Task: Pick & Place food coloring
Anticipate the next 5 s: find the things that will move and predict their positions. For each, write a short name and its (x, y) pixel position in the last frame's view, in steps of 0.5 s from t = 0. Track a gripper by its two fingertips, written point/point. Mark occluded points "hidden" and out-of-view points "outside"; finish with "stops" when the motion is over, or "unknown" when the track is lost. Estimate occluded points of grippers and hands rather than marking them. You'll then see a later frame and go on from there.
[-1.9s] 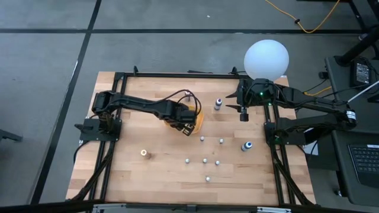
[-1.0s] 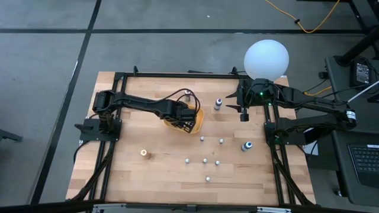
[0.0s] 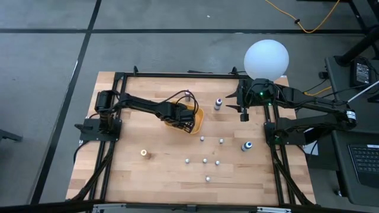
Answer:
robot's left gripper: (180, 122)/(182, 123) (179, 123)/(182, 124) (179, 122)/(182, 124) (183, 123)/(186, 125) (183, 157)/(186, 160) (183, 158)/(189, 163) (187, 159)/(193, 163) (186, 159)/(190, 162) (186, 160)/(189, 162) (185, 148)/(187, 151) (186, 129)/(188, 131)

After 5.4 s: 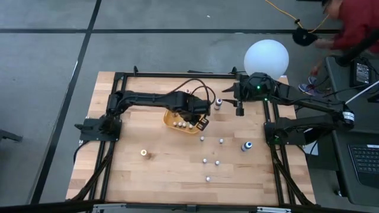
robot's left gripper: (193, 119)/(195, 121) (191, 119)/(193, 121) (195, 120)/(196, 122) (194, 122)/(196, 124) (194, 123)/(196, 126) (194, 123)/(197, 126) (193, 119)/(197, 123) (202, 125)/(205, 129) (208, 132)/(208, 138) (206, 137)/(205, 144) (204, 133)/(203, 140)

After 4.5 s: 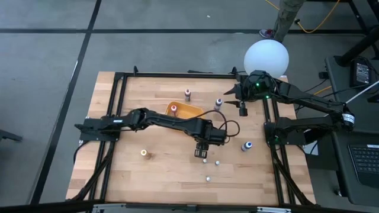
robot's left gripper: (206, 137)/(205, 144) (204, 133)/(203, 140) (204, 135)/(203, 141) (204, 135)/(203, 140) (204, 136)/(203, 141) (203, 137)/(202, 140) (209, 126)/(210, 128) (187, 114)/(189, 116) (170, 120)/(172, 121) (170, 118)/(172, 119) (171, 117)/(173, 118)

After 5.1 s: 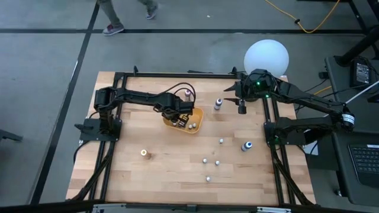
robot's left gripper: (172, 117)/(173, 118) (171, 116)/(173, 117) (172, 119)/(174, 120) (172, 119)/(174, 120) (171, 118)/(174, 120) (171, 113)/(175, 116) (193, 122)/(196, 126) (193, 149)/(195, 154) (201, 160)/(199, 166) (205, 153)/(203, 161) (207, 157)/(205, 164)
robot's right gripper: (224, 99)/(224, 91) (224, 99)/(224, 91) (224, 99)/(224, 91) (224, 99)/(224, 92) (224, 99)/(224, 92) (224, 99)/(224, 91) (224, 99)/(224, 92) (225, 108)/(223, 101) stops

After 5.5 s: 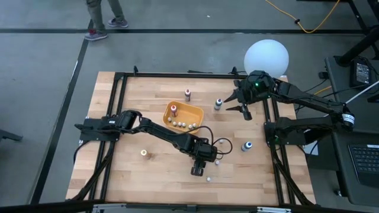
robot's left gripper: (206, 159)/(206, 164) (206, 159)/(206, 162) (191, 135)/(192, 137) (187, 128)/(189, 130) (183, 125)/(185, 126) (186, 124)/(187, 125) (186, 124)/(188, 125) (189, 126)/(190, 128) (188, 126)/(190, 128) (187, 126)/(189, 128) (188, 123)/(191, 125)

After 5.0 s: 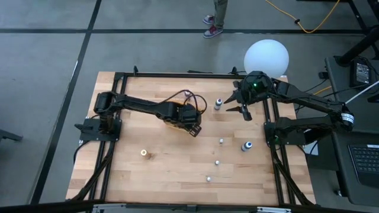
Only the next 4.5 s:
robot's left gripper: (188, 123)/(191, 125) (190, 126)/(192, 129) (194, 127)/(195, 130) (205, 136)/(206, 140) (189, 120)/(191, 123) (160, 101)/(162, 103) (159, 98)/(160, 99) (148, 104)/(148, 105) (148, 102)/(149, 103) (149, 104)/(150, 106)
robot's right gripper: (226, 111)/(224, 104) (226, 110)/(224, 103) (226, 110)/(224, 102) (226, 114)/(224, 107) (225, 127)/(222, 120) (223, 121)/(221, 114) (222, 109)/(221, 102) (220, 104)/(220, 97) stops

